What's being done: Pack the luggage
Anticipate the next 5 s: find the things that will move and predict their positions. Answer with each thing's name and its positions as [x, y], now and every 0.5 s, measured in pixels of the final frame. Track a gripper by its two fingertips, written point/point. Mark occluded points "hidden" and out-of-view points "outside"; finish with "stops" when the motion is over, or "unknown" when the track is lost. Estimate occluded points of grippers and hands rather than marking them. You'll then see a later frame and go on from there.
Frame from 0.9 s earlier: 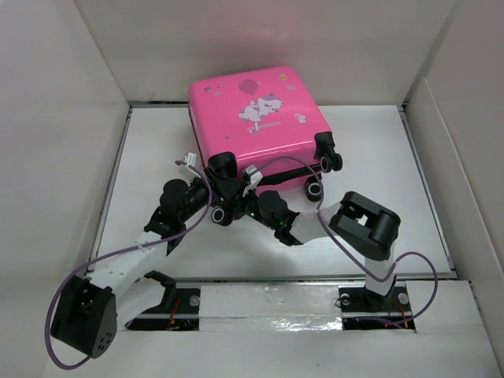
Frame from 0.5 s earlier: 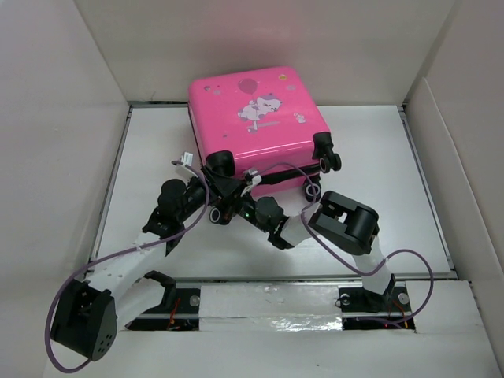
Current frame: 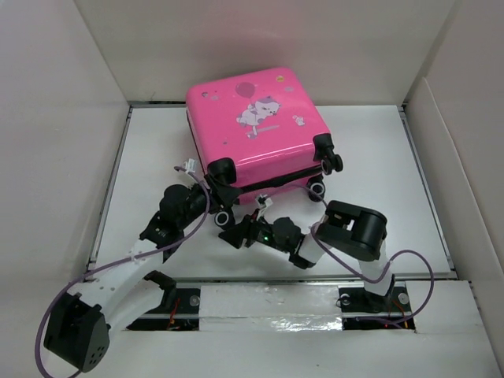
robot's left gripper: [229, 191]/[237, 188] [190, 171]/[201, 166] [195, 195]/[198, 194] [204, 207]/[208, 205] [212, 203]/[216, 201] [207, 189]/[211, 188] [208, 188]/[212, 186] [209, 188]/[212, 187] [209, 188]/[212, 186] [209, 190]/[210, 190] [213, 205]/[220, 203]
robot's right gripper: [220, 231]/[229, 226] [241, 214]/[241, 213] [227, 197]/[236, 190] [223, 198]/[229, 194] [219, 197]/[225, 192] [225, 206]/[238, 195] [222, 198]/[239, 185] [214, 197]/[230, 181] [212, 197]/[227, 183] [213, 196]/[227, 183] [216, 198]/[228, 187]

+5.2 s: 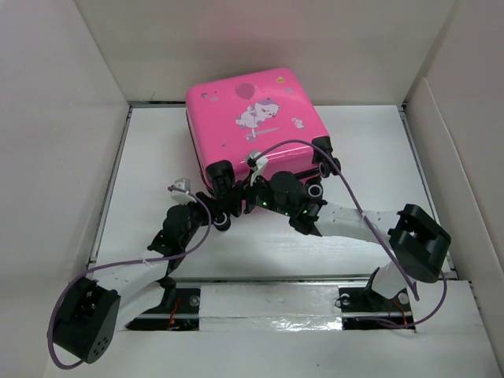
robot's left gripper: [214, 202]/[221, 200] [218, 198]/[222, 197] [221, 197]/[221, 197] [221, 197]/[221, 197] [221, 197]/[221, 197] [221, 197]/[221, 197] [221, 197]/[221, 197] [220, 197]/[220, 197] [223, 198]/[223, 198] [208, 195]/[208, 195] [200, 193]/[207, 189]
robot's right gripper: [217, 200]/[227, 191] [217, 199]/[227, 190] [210, 188]/[223, 176] [210, 185]/[226, 171] [206, 184]/[222, 170] [204, 187]/[222, 173] [207, 193]/[225, 180] [210, 190]/[225, 181] [226, 190]/[235, 183] [239, 200]/[247, 192] [240, 206]/[249, 198]

